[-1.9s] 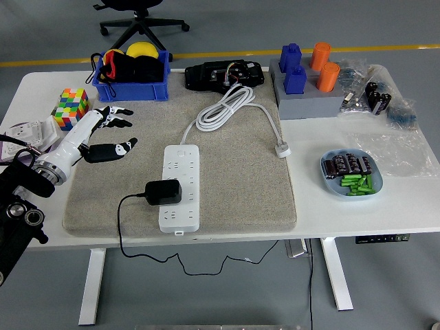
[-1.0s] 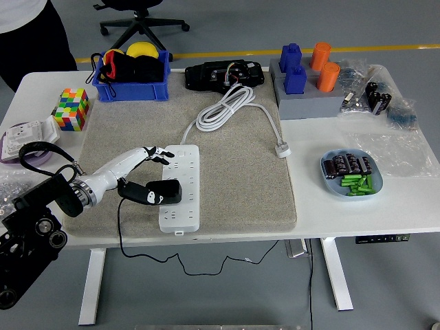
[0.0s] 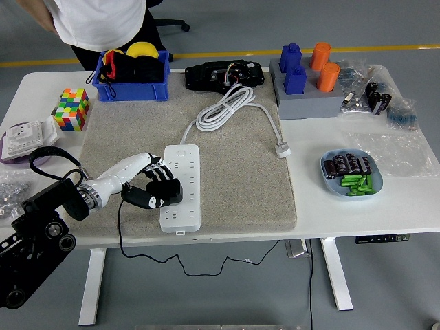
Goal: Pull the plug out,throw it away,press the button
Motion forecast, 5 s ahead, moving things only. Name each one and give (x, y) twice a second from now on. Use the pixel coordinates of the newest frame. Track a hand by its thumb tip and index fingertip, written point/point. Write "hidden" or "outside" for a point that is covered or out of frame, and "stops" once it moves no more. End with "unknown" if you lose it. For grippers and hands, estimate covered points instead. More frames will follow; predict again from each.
black power adapter plug: (164, 192) (165, 192) (159, 179) (142, 160) (122, 160) (124, 161) (118, 159) stops
white and black robot hand: (169, 203)/(173, 179) (170, 202)/(173, 179) (165, 189)/(166, 165) (149, 169)/(146, 146) (131, 167)/(126, 146) (131, 164)/(127, 136) (137, 154)/(136, 118) (166, 146)/(173, 129) (170, 149)/(182, 147) (174, 152)/(186, 153) (172, 152)/(184, 153)
human hand with ring and watch: outside outside outside (184, 72)/(197, 81) (177, 140)/(203, 157) stops

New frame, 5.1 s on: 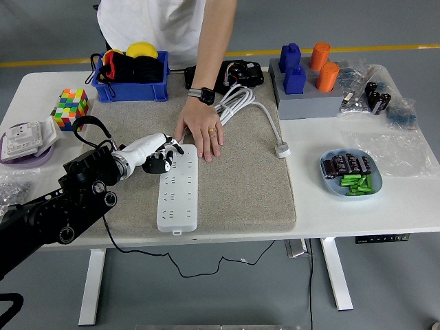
white and black robot hand: (171, 152)/(184, 153) (169, 153)/(182, 155) (173, 144)/(186, 144) (155, 126)/(167, 118) (108, 120)/(105, 93) (73, 116)/(65, 89) (71, 121)/(63, 94) (70, 122)/(62, 95) (72, 123)/(64, 97) stops
human hand with ring and watch: (177, 142)/(200, 157) (177, 142)/(200, 157) (178, 140)/(201, 157) (175, 128)/(207, 142) outside outside outside outside outside outside outside

